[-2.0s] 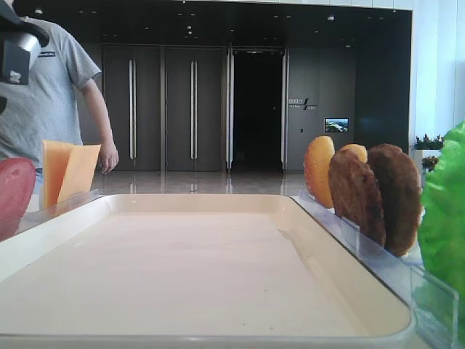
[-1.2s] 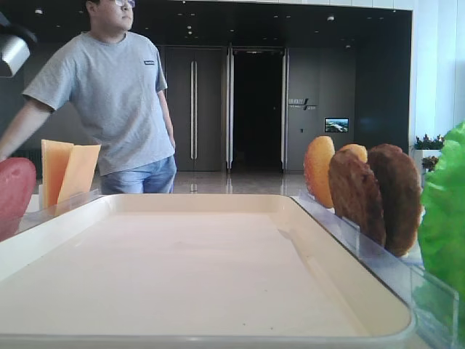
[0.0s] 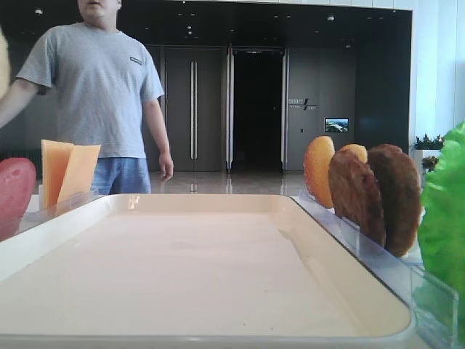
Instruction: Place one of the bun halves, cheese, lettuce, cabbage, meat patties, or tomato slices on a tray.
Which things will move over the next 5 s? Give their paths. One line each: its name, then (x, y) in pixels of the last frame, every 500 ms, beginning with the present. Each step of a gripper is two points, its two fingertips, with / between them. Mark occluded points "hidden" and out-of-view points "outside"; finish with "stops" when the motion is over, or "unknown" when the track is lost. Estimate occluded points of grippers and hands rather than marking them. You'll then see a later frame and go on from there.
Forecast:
toasted bun half: (1, 62) (164, 16) (209, 22) (163, 134) (156, 234) (164, 211) (170, 199) (172, 217) (173, 235) (174, 246) (172, 248)
robot's left gripper: outside outside (193, 15)/outside (158, 128)/(171, 114) (153, 233)/(167, 221) (187, 215)/(200, 204) (171, 204)/(181, 191) (173, 220)/(183, 207) (174, 245)/(184, 232) (157, 268)/(202, 210) (154, 261)/(200, 201)

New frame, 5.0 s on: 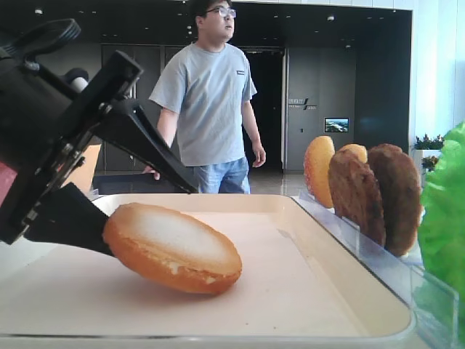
toasted bun half: (172, 248) (167, 257) (163, 267) (159, 281) stops
robot's left gripper: (154, 261)/(200, 201) (134, 273)/(186, 214) (92, 259)/(152, 204) (35, 172)/(101, 116) outside outside outside outside outside outside outside

